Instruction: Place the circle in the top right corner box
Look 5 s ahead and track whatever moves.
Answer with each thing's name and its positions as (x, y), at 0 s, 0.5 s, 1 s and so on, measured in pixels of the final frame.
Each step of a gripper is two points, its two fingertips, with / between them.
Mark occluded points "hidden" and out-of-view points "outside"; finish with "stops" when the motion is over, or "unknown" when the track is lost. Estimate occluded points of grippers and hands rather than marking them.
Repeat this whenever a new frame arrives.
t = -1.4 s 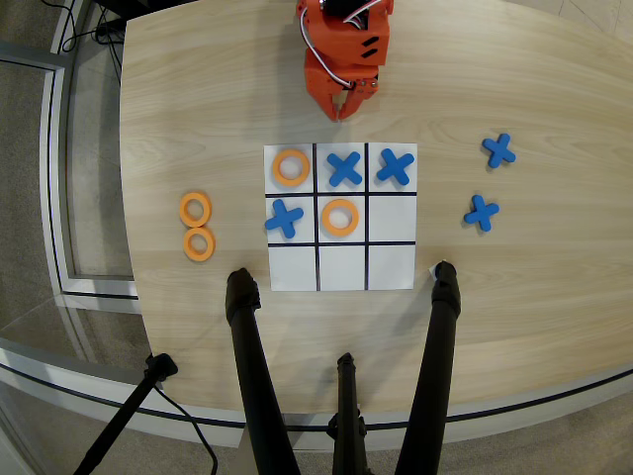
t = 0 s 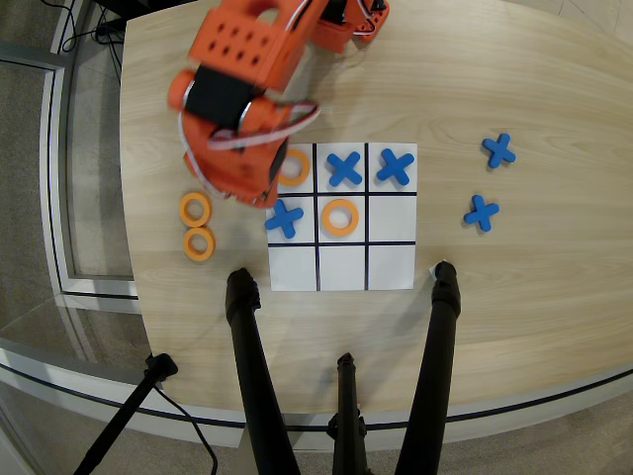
orange ring: (195, 209) hidden hidden hidden hidden hidden (207, 153) hidden hidden (300, 249) hidden
gripper: (242, 193)/(265, 204) (215, 218)/(234, 230) (200, 219)/(218, 231) (199, 211)/(216, 223) (202, 210)/(219, 222) (207, 190)/(224, 203) (217, 146)/(232, 158) (218, 147)/(221, 149) (273, 203)/(277, 204) (316, 253)/(320, 254) (308, 269)/(312, 270)

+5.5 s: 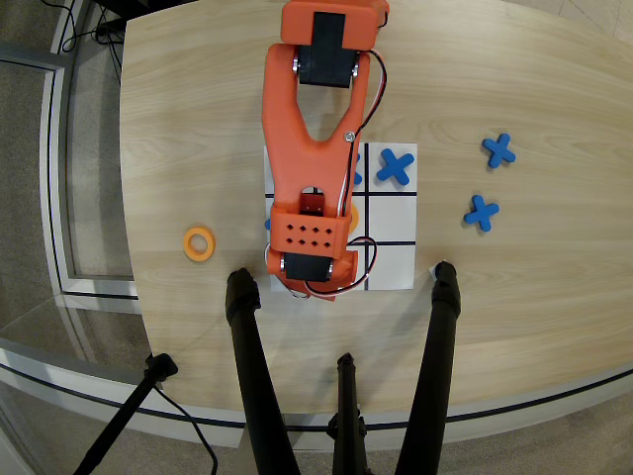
gripper: (309, 272)/(313, 273) (304, 272)/(309, 274) (300, 278)/(310, 282) (341, 137)/(353, 138) (340, 111)/(342, 111) (283, 96)/(285, 98) (249, 20)/(248, 23) stops

